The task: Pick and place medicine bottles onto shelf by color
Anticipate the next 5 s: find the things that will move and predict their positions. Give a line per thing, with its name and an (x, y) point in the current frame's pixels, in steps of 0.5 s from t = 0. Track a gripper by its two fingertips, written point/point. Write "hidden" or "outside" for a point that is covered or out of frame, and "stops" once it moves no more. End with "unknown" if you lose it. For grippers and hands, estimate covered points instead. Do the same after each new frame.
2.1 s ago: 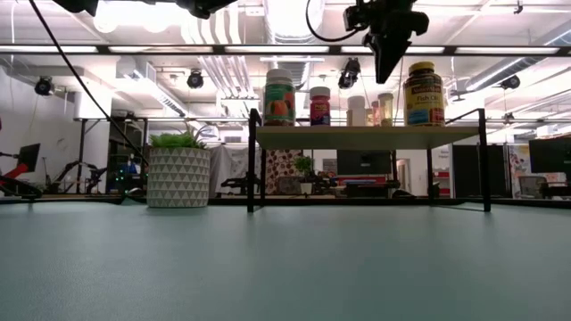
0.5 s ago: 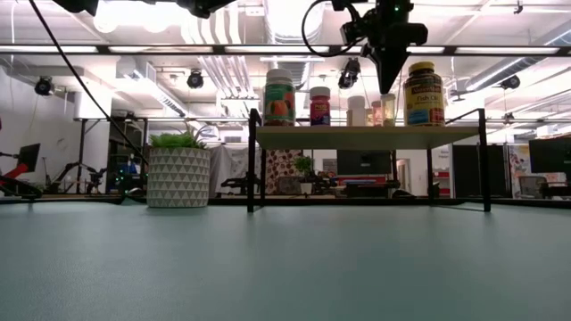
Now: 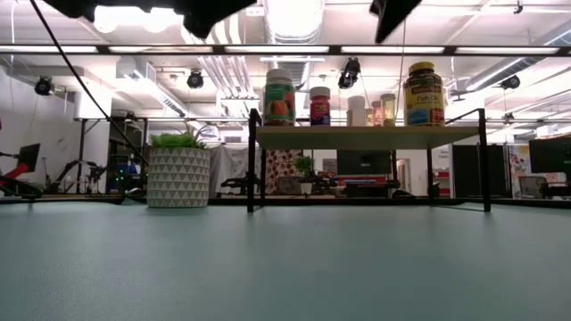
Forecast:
robot's left gripper: outside (234, 9)/outside (96, 86)/(98, 59) outside outside/(4, 147) outside outside outside outside outside outside
robot's right gripper: (378, 45)/(378, 46) (377, 4)/(377, 4) (382, 35)/(382, 35) (391, 26)/(390, 26) (392, 28)/(392, 28) (392, 27)/(391, 28) (392, 27)/(391, 28) (392, 27)/(391, 28) (392, 28)/(391, 28) (402, 38)/(401, 38) outside

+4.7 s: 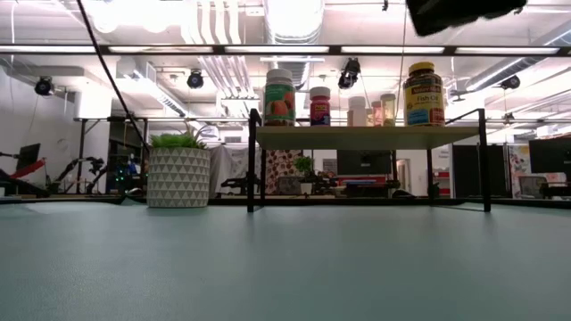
small plain white bottle: hidden hidden (323, 2) (328, 41) (332, 80) (333, 101) (336, 106) (337, 106) (338, 107) (338, 109) (339, 113)
robot's left gripper: outside outside outside (306, 20)/(310, 19) (317, 74)/(320, 74) (316, 86)/(320, 86) (318, 88)/(322, 87) stops
robot's right gripper: (426, 20)/(425, 21) outside outside outside outside stops

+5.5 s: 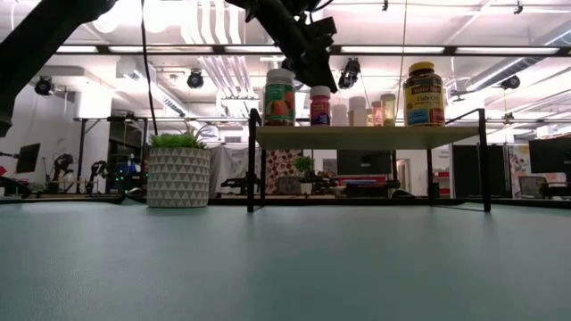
robot's left gripper: (320, 86)/(326, 85) outside outside outside outside outside outside outside stops
robot's right gripper: outside outside outside outside (341, 43)/(341, 43) (333, 93)/(334, 94) (338, 105)/(339, 105) (347, 97)/(347, 97) (358, 94)/(358, 94) stops

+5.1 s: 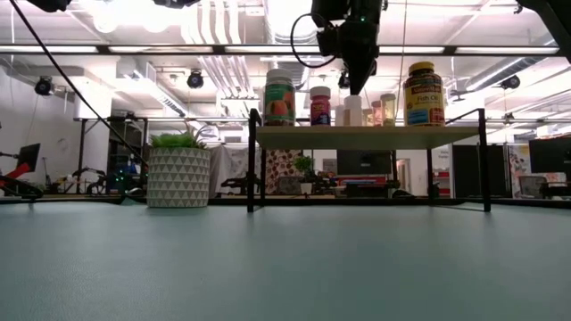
robot's right gripper: (355, 95)/(355, 96) (350, 96)/(350, 96) (347, 91)/(347, 91) (348, 78)/(348, 78) (360, 40)/(360, 40) (495, 58)/(495, 59) outside outside outside outside outside

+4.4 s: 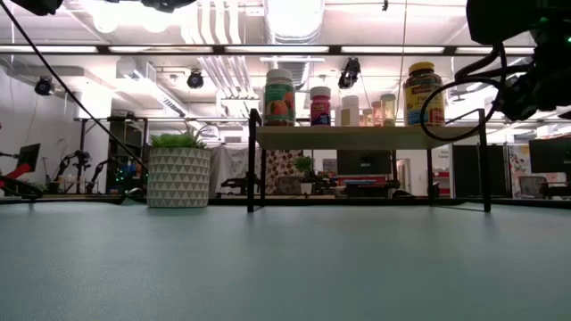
amber prescription bottle with white cap: hidden hidden (504, 174) (469, 191) stops
robot's right gripper: outside outside (494, 150)/(503, 157) (457, 175)/(462, 177) (436, 145)/(442, 149) (388, 44)/(393, 45) (416, 56)/(416, 56) (405, 67)/(406, 66) (400, 65)/(400, 65) (400, 55)/(400, 55) (407, 64)/(407, 64)

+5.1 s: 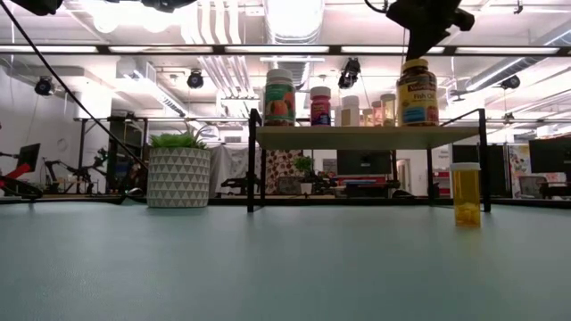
amber prescription bottle with white cap: (467, 194) (467, 194) (467, 194) (467, 194) (467, 194) (467, 194) (467, 194) (467, 194) (467, 194) (468, 154) (472, 87)
robot's right gripper: (408, 64)/(408, 64) (405, 63)/(406, 63) (403, 55)/(404, 55) (395, 45)/(395, 45) (428, 26)/(428, 27) (466, 113)/(466, 113) (479, 138)/(478, 139) (478, 171)/(460, 170) (471, 171)/(461, 171) (492, 129)/(487, 133) (475, 46)/(483, 50)

